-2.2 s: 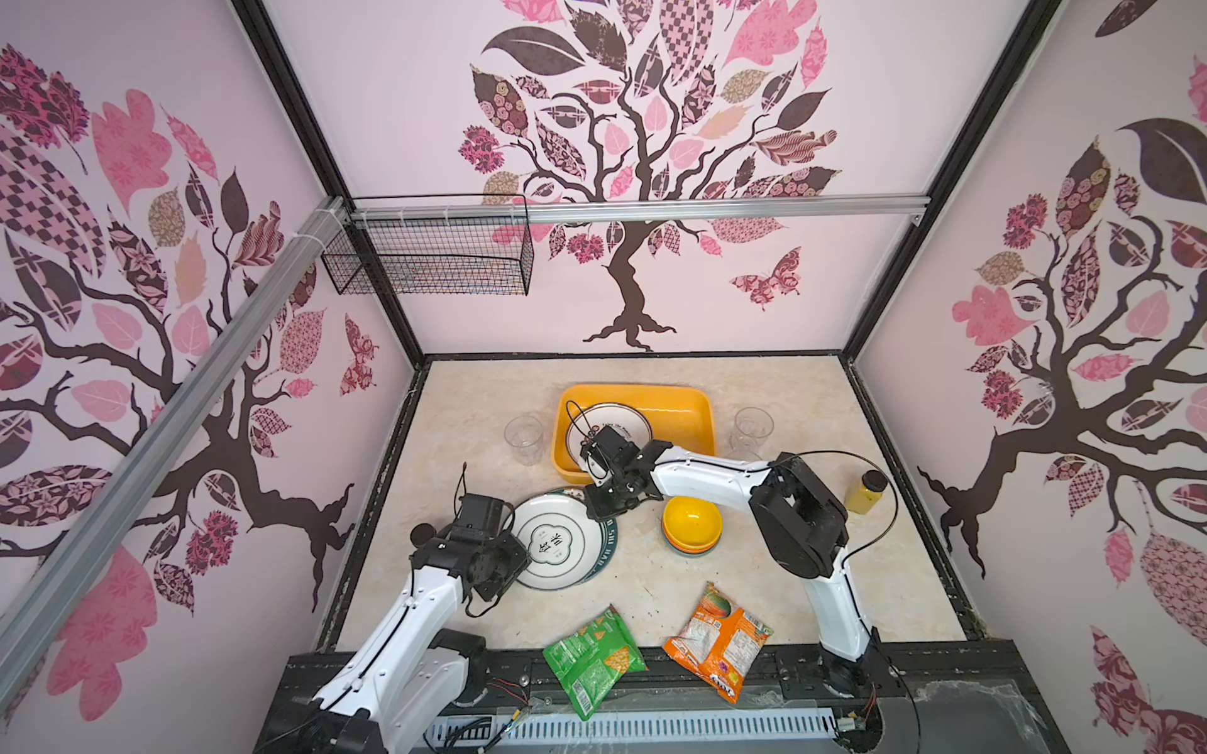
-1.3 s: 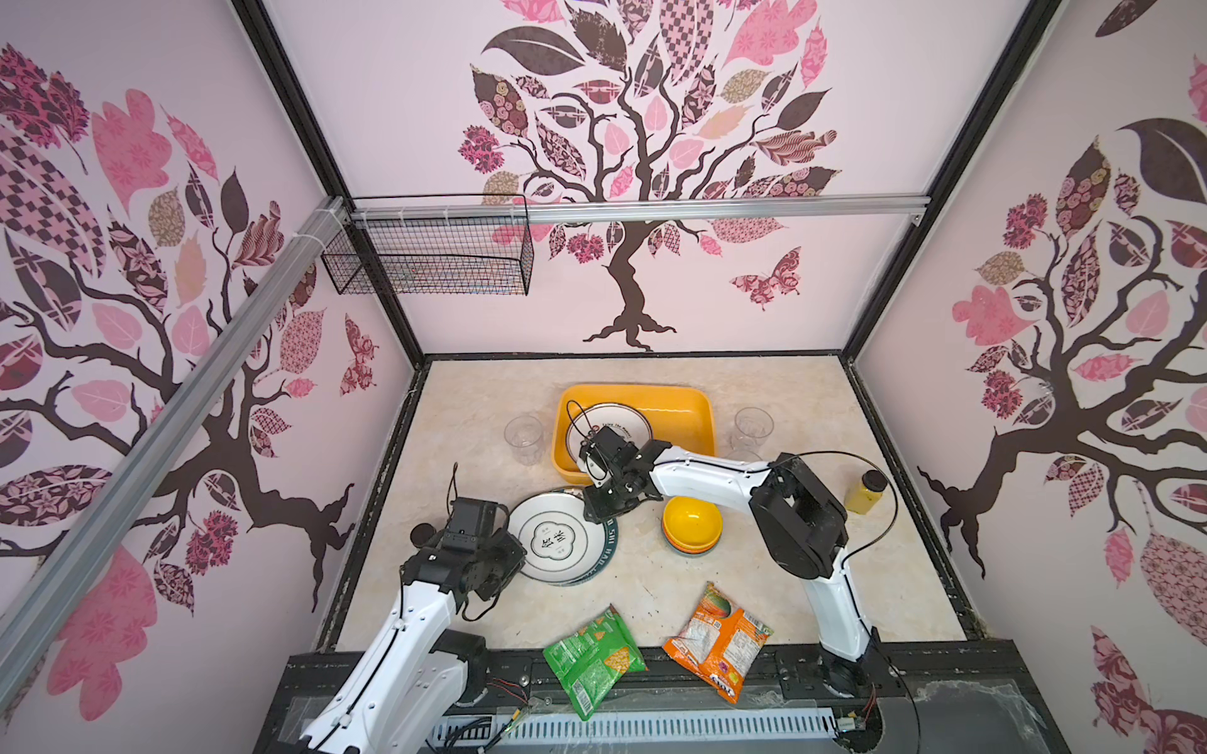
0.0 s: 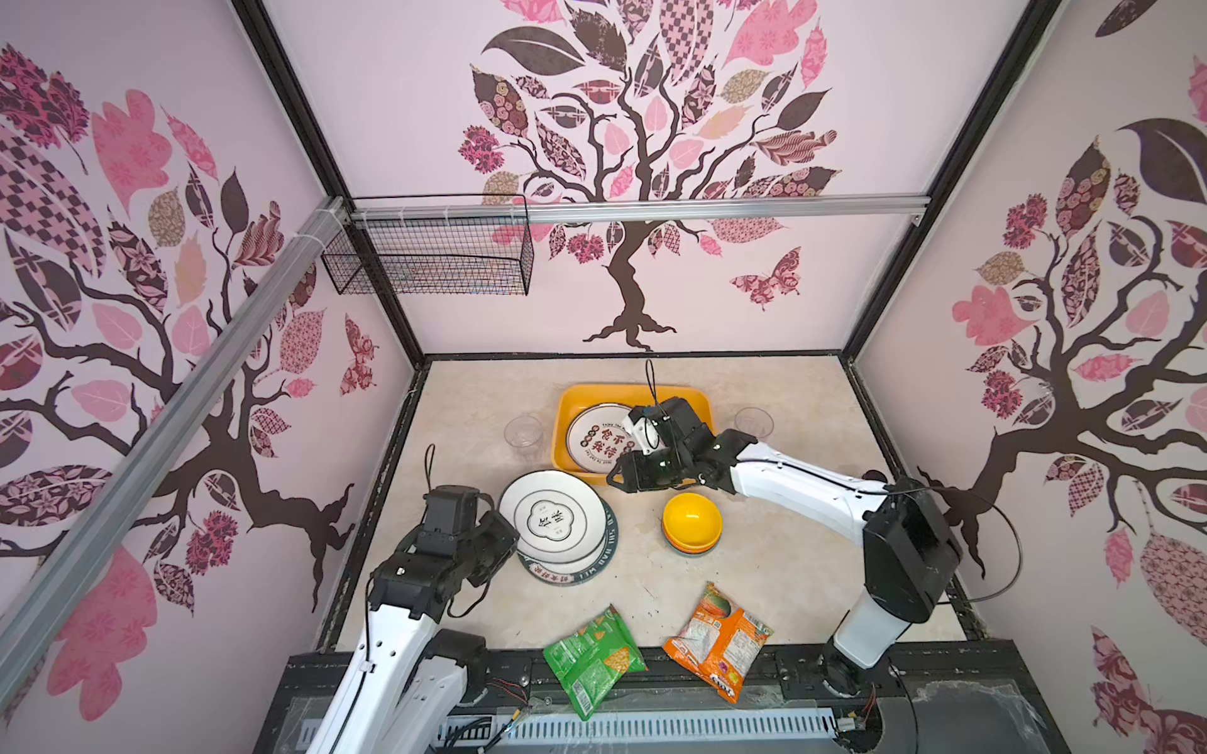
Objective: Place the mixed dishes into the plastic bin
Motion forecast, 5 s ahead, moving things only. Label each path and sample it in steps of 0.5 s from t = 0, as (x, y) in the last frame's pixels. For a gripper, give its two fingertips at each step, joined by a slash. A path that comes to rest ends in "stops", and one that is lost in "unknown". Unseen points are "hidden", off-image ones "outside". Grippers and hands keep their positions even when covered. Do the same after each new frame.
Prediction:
white plate with black outline: (553, 516) (573, 498) (585, 490) (589, 486) (602, 477) (617, 463) (619, 447) (620, 432) stops
robot's left gripper: (516, 537)/(517, 535) (536, 517)/(537, 516) (548, 507)/(549, 506) (549, 508)/(553, 502) (538, 510)/(551, 493) (533, 512)/(547, 494) (532, 519)/(546, 501) stops
robot's right gripper: (608, 480)/(625, 480) (619, 482)/(635, 484) (623, 476)/(633, 478) (626, 470)/(628, 471) (642, 461)/(643, 462) (657, 447)/(659, 448) (657, 426)/(658, 427) (654, 422)/(655, 423) stops

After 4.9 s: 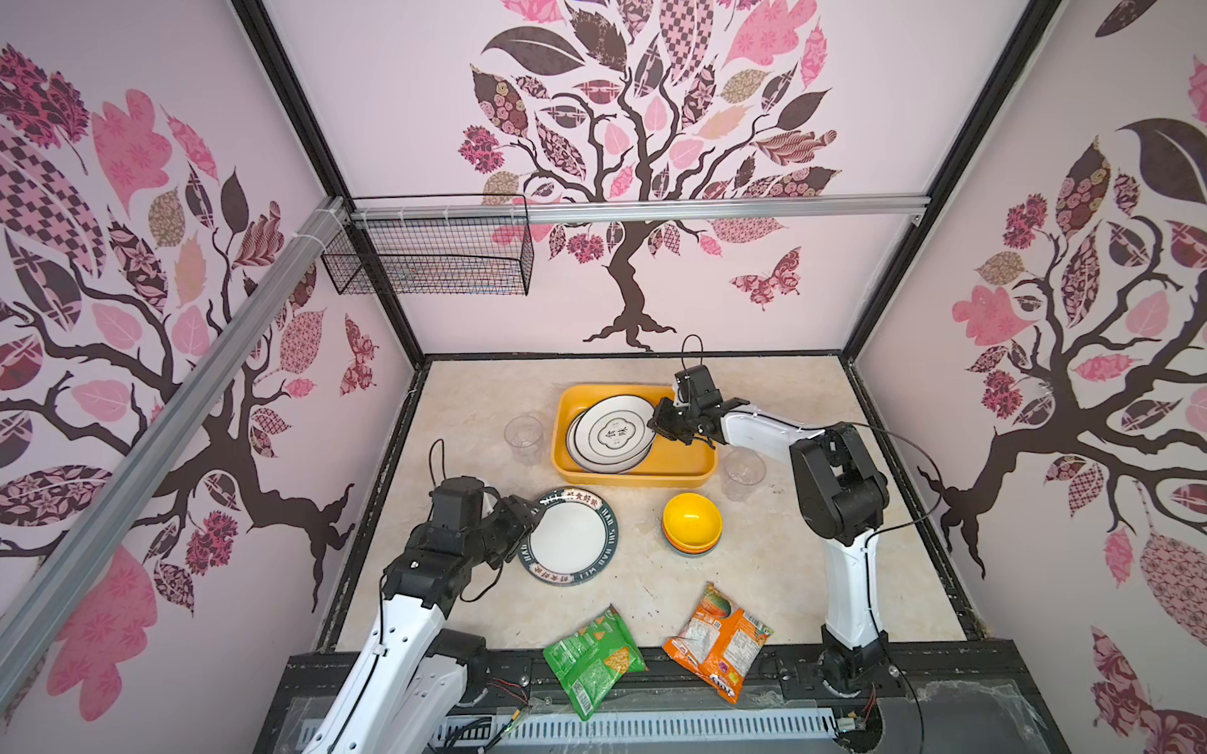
robot's left gripper: (531, 527)/(545, 508) (530, 527)/(545, 508) (531, 527)/(545, 508) (531, 530)/(545, 511) (530, 532)/(544, 512) (529, 534)/(543, 515) (528, 537)/(542, 518) (528, 540)/(542, 520) (528, 540)/(542, 521) (526, 548)/(540, 528) (513, 563)/(531, 541)
robot's right gripper: (648, 423)/(650, 424) (644, 420)/(650, 424) (643, 425)/(649, 429) (639, 429)/(649, 434) (641, 430)/(654, 435) (648, 426)/(663, 429) (646, 426)/(667, 429) (642, 430)/(663, 435) (636, 429)/(655, 435) (642, 437)/(662, 441) (626, 454)/(646, 453)

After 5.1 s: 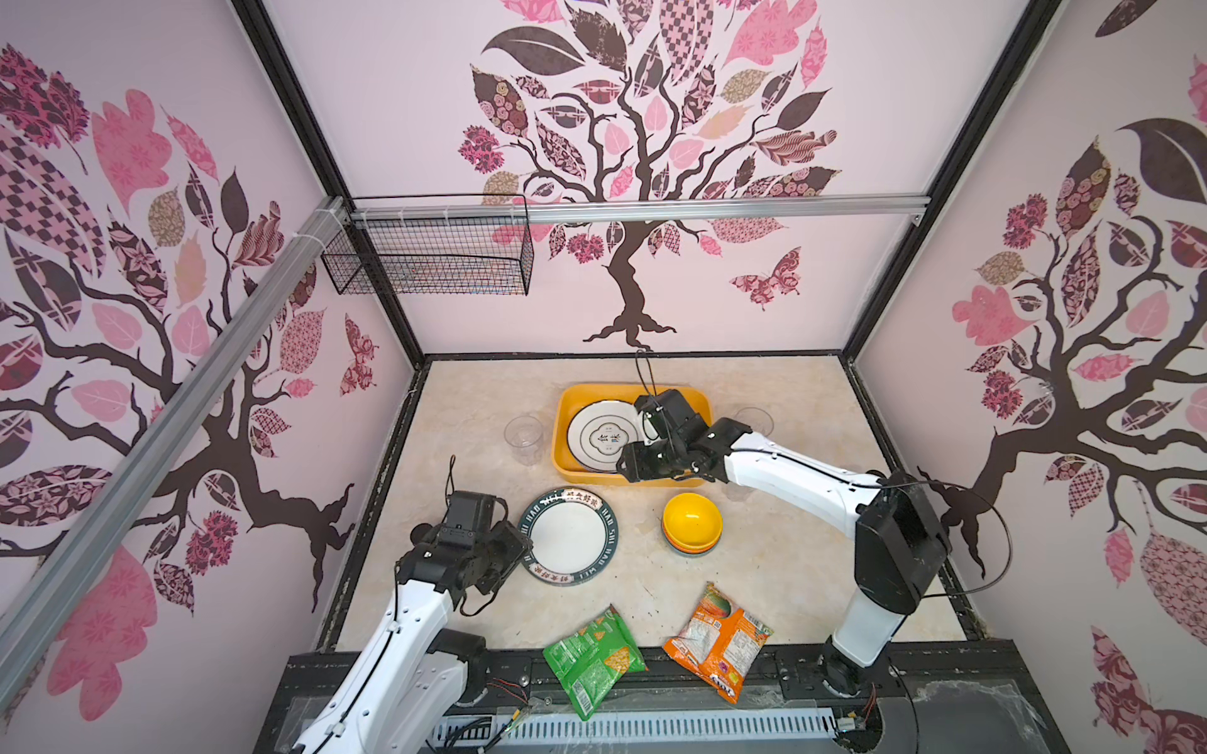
robot's right gripper: (617, 468)/(637, 466) (599, 503)/(620, 498) (597, 512)/(616, 507) (590, 510)/(609, 505) (591, 513)/(608, 508) (595, 514)/(607, 511) (597, 513)/(604, 511) stops

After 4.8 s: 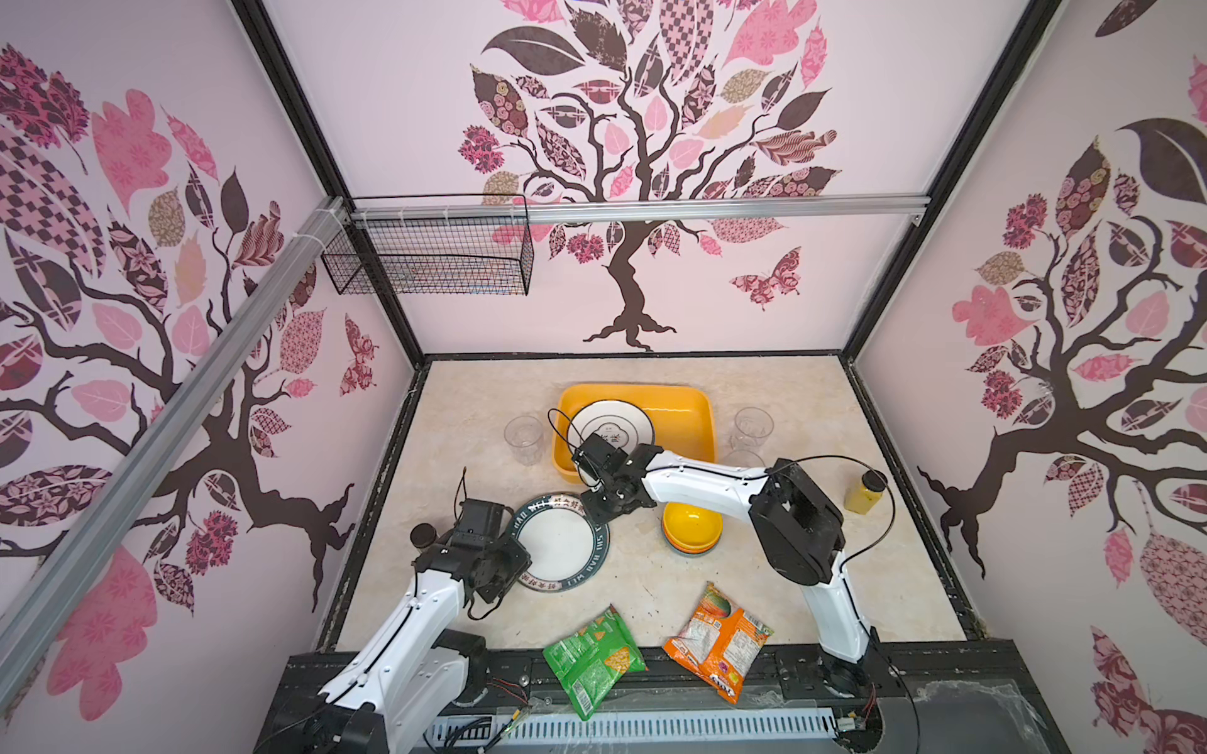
plate with dark green rim: (558, 541) (558, 543) (557, 545) (555, 542) (552, 540) (550, 533) (552, 520) (567, 492) (581, 471) (591, 456) (602, 447)
robot's left gripper: (516, 574)/(528, 560) (514, 580)/(527, 565) (515, 584)/(525, 571) (518, 578)/(523, 572) (518, 568)/(521, 564) (514, 561)/(516, 559) (515, 540)/(517, 538) (533, 517)/(534, 516) (548, 494)/(549, 492) (556, 482)/(556, 480) (553, 485)/(560, 473)
robot's right gripper: (594, 515)/(597, 513) (591, 519)/(596, 517) (587, 523)/(591, 521) (589, 522)/(593, 520) (586, 524)/(594, 520) (585, 509)/(598, 503) (608, 487)/(624, 483) (622, 473)/(640, 474) (619, 461)/(629, 463) (625, 449)/(627, 450) (628, 445)/(629, 445)

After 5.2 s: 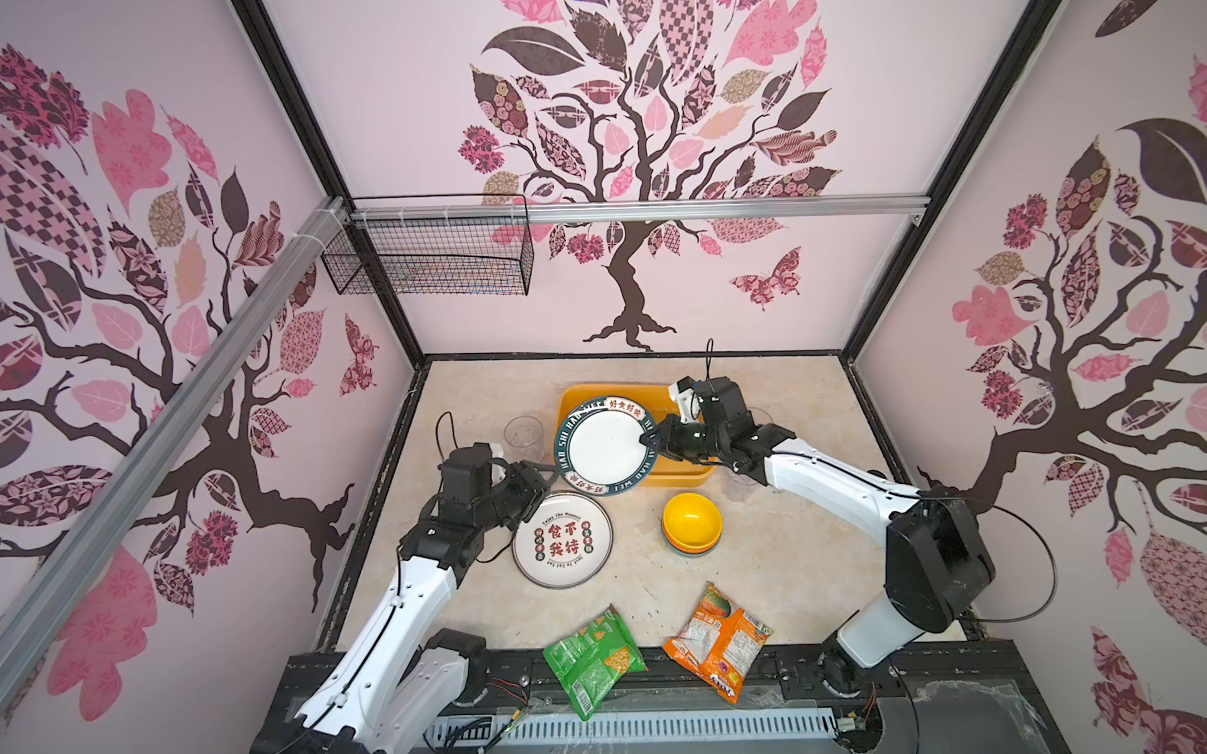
plate with dark green rim: (607, 445) (628, 430) (625, 427) (622, 430) (619, 430) (613, 432) stops
robot's left gripper: (549, 487)/(559, 470) (540, 499)/(552, 481) (535, 520)/(547, 501) (535, 525)/(547, 506) (535, 529)/(547, 510) (535, 531)/(547, 512) (535, 532)/(547, 512) (533, 535)/(546, 516) (512, 571)/(531, 549) (517, 578)/(531, 561) (522, 574)/(533, 560)
robot's right gripper: (640, 439)/(642, 440) (661, 428)/(662, 429) (656, 422)/(657, 423) (654, 427)/(655, 428) (648, 424)/(651, 426) (639, 428)/(645, 432) (641, 432)/(652, 436) (647, 434)/(659, 437) (648, 442)/(663, 444) (646, 475)/(660, 476) (645, 477)/(659, 478)

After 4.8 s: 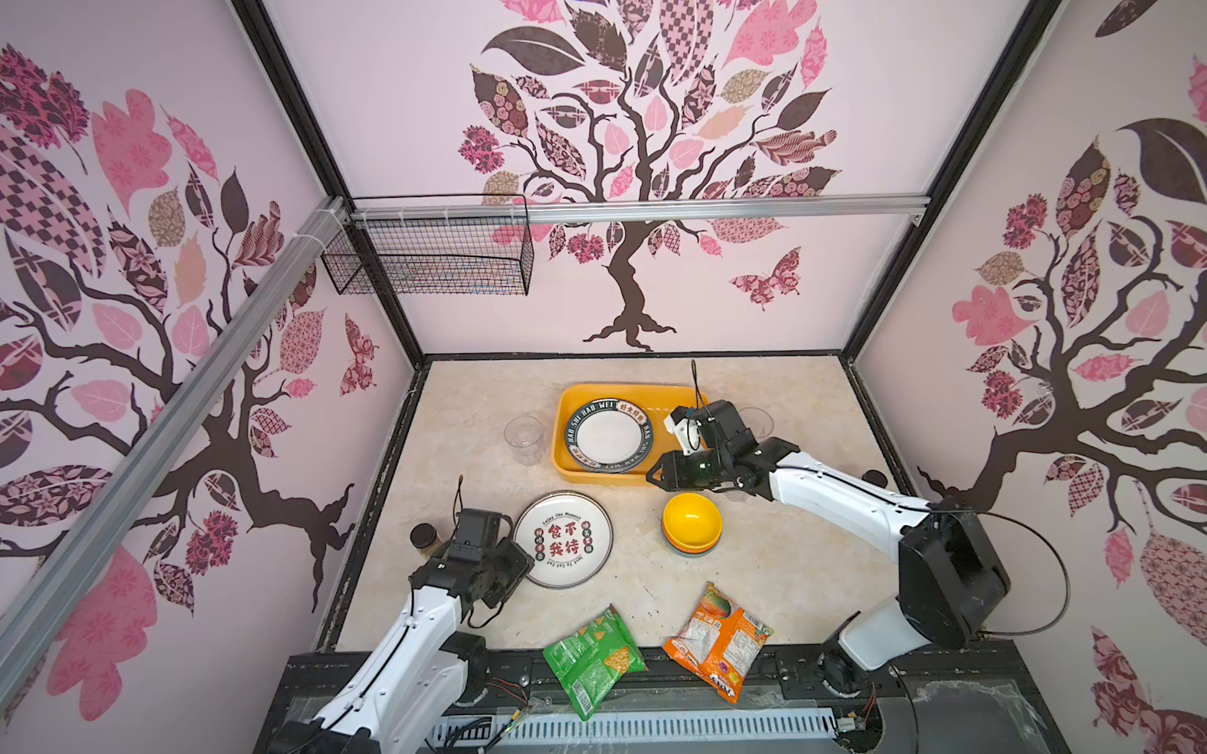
white plate with red characters: (562, 539) (567, 531) (565, 532) (567, 525) (574, 508) (580, 491) (587, 479) (595, 472) (601, 468) (607, 461) (619, 447)
robot's left gripper: (520, 576)/(533, 560) (529, 563)/(535, 556) (532, 555)/(535, 552) (526, 554)/(528, 552) (526, 538)/(527, 536) (541, 515)/(542, 513) (549, 502)/(550, 500) (556, 497)/(557, 495) (561, 493)/(562, 492) (561, 493)/(567, 484) (550, 501)/(561, 483)
robot's right gripper: (646, 478)/(659, 479) (645, 476)/(658, 477) (644, 476)/(658, 476) (642, 476)/(655, 477) (639, 477)/(652, 478) (633, 473)/(647, 476) (634, 465)/(645, 468) (632, 457)/(640, 460) (635, 457)/(639, 459) (643, 452)/(644, 453) (658, 439)/(659, 440)

